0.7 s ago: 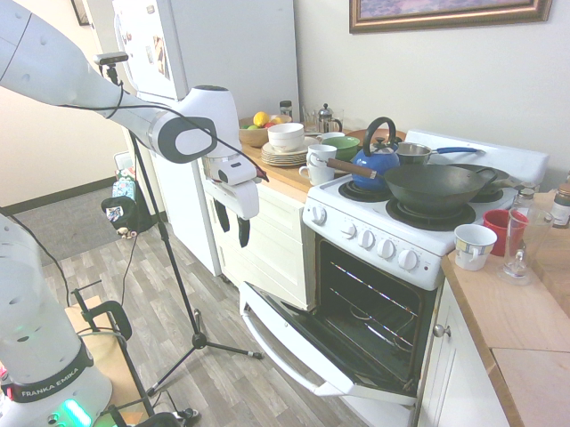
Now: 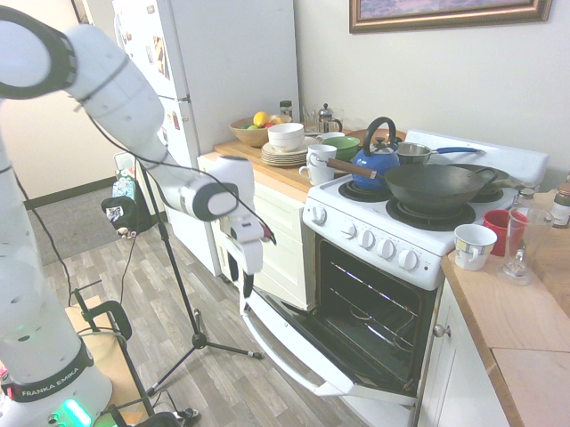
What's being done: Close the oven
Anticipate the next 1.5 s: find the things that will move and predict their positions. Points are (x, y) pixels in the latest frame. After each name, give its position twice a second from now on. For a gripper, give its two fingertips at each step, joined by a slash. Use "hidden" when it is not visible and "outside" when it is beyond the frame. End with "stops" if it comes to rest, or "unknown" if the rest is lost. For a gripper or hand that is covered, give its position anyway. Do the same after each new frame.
robot gripper: (235, 281)/(247, 297) (260, 316)/(275, 335) (250, 339)/(266, 360) (240, 342)/(256, 363)

